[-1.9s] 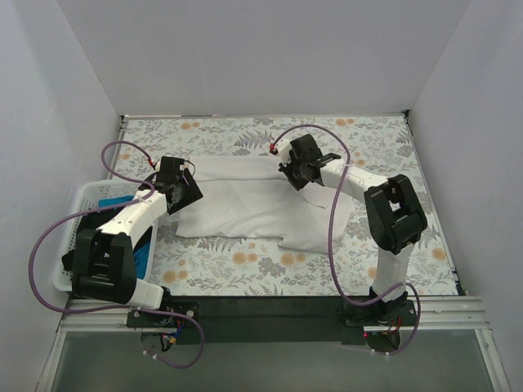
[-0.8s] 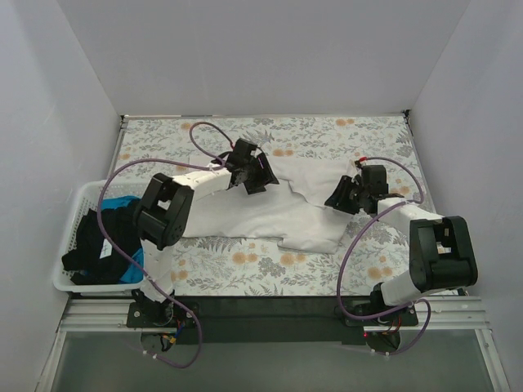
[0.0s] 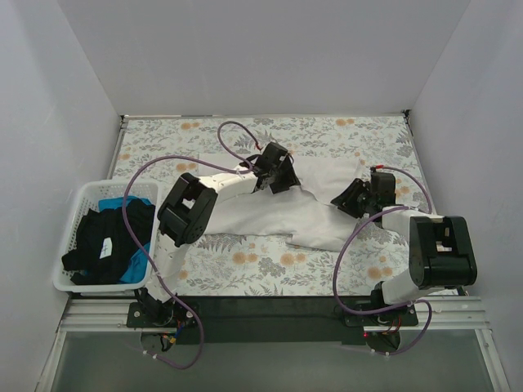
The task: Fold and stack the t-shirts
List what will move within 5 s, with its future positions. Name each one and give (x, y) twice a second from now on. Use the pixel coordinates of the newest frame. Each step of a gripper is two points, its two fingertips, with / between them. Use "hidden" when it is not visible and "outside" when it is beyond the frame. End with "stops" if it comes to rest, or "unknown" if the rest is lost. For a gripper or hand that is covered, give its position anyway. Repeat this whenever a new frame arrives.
robot's left gripper: (292, 186)/(297, 178) (300, 178)/(305, 170) (301, 184)/(305, 177) (306, 183)/(307, 183) (303, 175)/(305, 172) (295, 187)/(302, 177) (302, 181)/(306, 174) (305, 181)/(305, 181) (304, 178)/(304, 178) (298, 180)/(305, 170) (299, 183)/(306, 174)
robot's right gripper: (333, 200)/(339, 206) (333, 200)/(338, 205) (335, 203)/(335, 203) (336, 201)/(336, 201) (345, 188)/(345, 188) (343, 189)/(343, 189) (342, 190)/(342, 190) stops

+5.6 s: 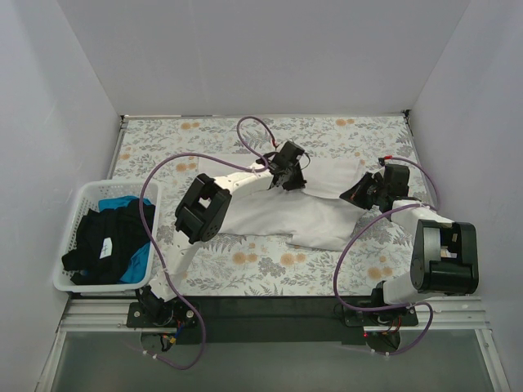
white t-shirt: (277, 198) (277, 198) (277, 198) (277, 198) (282, 191) stops
robot's left gripper: (305, 184)/(305, 183) (304, 179)/(306, 177) (277, 180)/(288, 167) (214, 156)/(219, 144) (216, 159)/(219, 149) (215, 155)/(219, 141) (204, 163)/(211, 142) (198, 226)/(207, 207) (201, 226)/(206, 216) (201, 224)/(201, 224) (201, 225)/(201, 225)
robot's right gripper: (342, 195)/(342, 195) (346, 194)/(346, 194) (346, 196)/(353, 200) (353, 159)/(357, 161) (356, 156)/(358, 159) (358, 143)/(363, 149) (355, 157)/(369, 165) (336, 197)/(355, 202) (341, 208)/(360, 212) (346, 216)/(362, 221) (350, 220)/(361, 226)

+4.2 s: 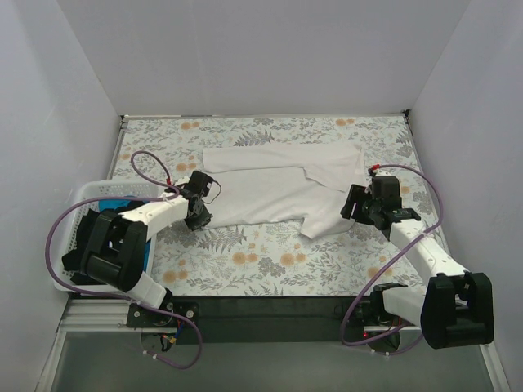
robot's left gripper: (202, 224)/(203, 222) (201, 225)/(201, 225) (201, 225)/(201, 225) (200, 224)/(200, 224) (195, 220)/(195, 220) (195, 211)/(195, 211) (196, 191)/(196, 191) stops
robot's right gripper: (342, 210)/(360, 215) (347, 218)/(361, 224) (348, 218)/(358, 224) (352, 221)/(352, 221) (364, 213)/(364, 213) (363, 213)/(363, 213) (363, 193)/(363, 193) (360, 189)/(360, 189) (359, 193)/(359, 193) (359, 190)/(359, 190) (358, 184)/(358, 184)

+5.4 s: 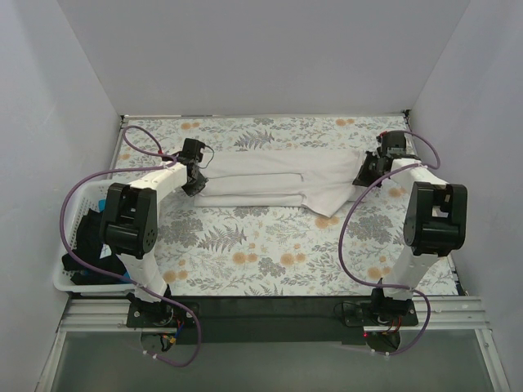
robot's left gripper: (197, 189)/(197, 189) (196, 191)/(197, 186) (190, 188)/(196, 168) (186, 217)/(194, 199) (186, 215)/(194, 197) (187, 216)/(195, 198) (190, 217)/(197, 197) (197, 212)/(202, 193) (200, 206)/(203, 192) (200, 201)/(200, 198) (199, 200)/(199, 200)
robot's right gripper: (355, 182)/(355, 182) (353, 179)/(360, 181) (338, 199)/(354, 206) (331, 206)/(343, 215) (332, 199)/(332, 199) (328, 169)/(330, 170) (347, 158)/(360, 168) (358, 199)/(370, 210) (355, 194)/(365, 205) (360, 197)/(364, 203) (371, 204)/(371, 204)

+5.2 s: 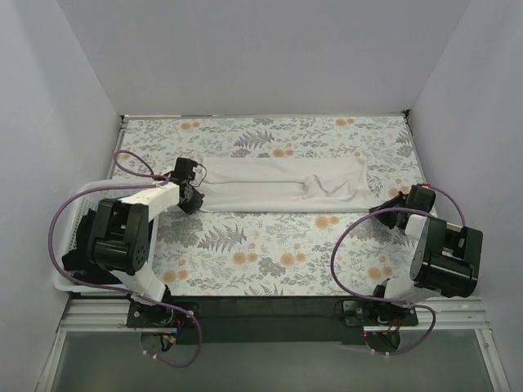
white t-shirt: (285, 185) (283, 202) stops
robot's left gripper: (197, 205)/(197, 205) (192, 233)/(194, 218) (205, 219)/(211, 202) (214, 220)/(224, 206) (210, 219)/(220, 205) (206, 216)/(216, 202) (205, 215)/(215, 201) (204, 215)/(214, 201) (203, 215)/(213, 201) (198, 216)/(207, 201) (194, 217)/(202, 201)
robot's right gripper: (373, 210)/(373, 210) (372, 223)/(377, 230) (331, 188)/(344, 187) (320, 208)/(334, 200) (328, 204)/(338, 196) (334, 170)/(345, 165) (313, 189)/(326, 188) (303, 200)/(314, 201) (305, 188)/(305, 188) (301, 192)/(316, 191) (359, 215)/(373, 223)

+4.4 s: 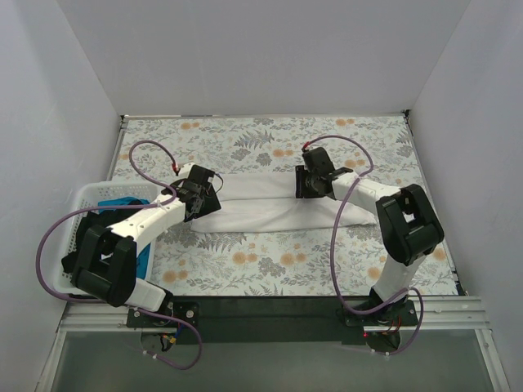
robot's left gripper: (200, 216)/(210, 202) (194, 216)/(203, 200) (193, 222)/(201, 206) (197, 221)/(204, 207) (204, 223)/(212, 209) (204, 227)/(211, 214) (199, 232)/(206, 215) (204, 215)/(213, 199) (198, 216)/(203, 206) (195, 216)/(199, 206) (192, 219)/(197, 204)
robot's right gripper: (297, 193)/(308, 193) (350, 201)/(364, 206) (366, 214)/(377, 226) (363, 215)/(370, 229) (363, 213)/(368, 226) (373, 226)/(373, 226) (378, 222)/(383, 230) (360, 196)/(369, 202) (341, 190)/(350, 192) (340, 190)/(340, 190) (339, 181)/(346, 182)

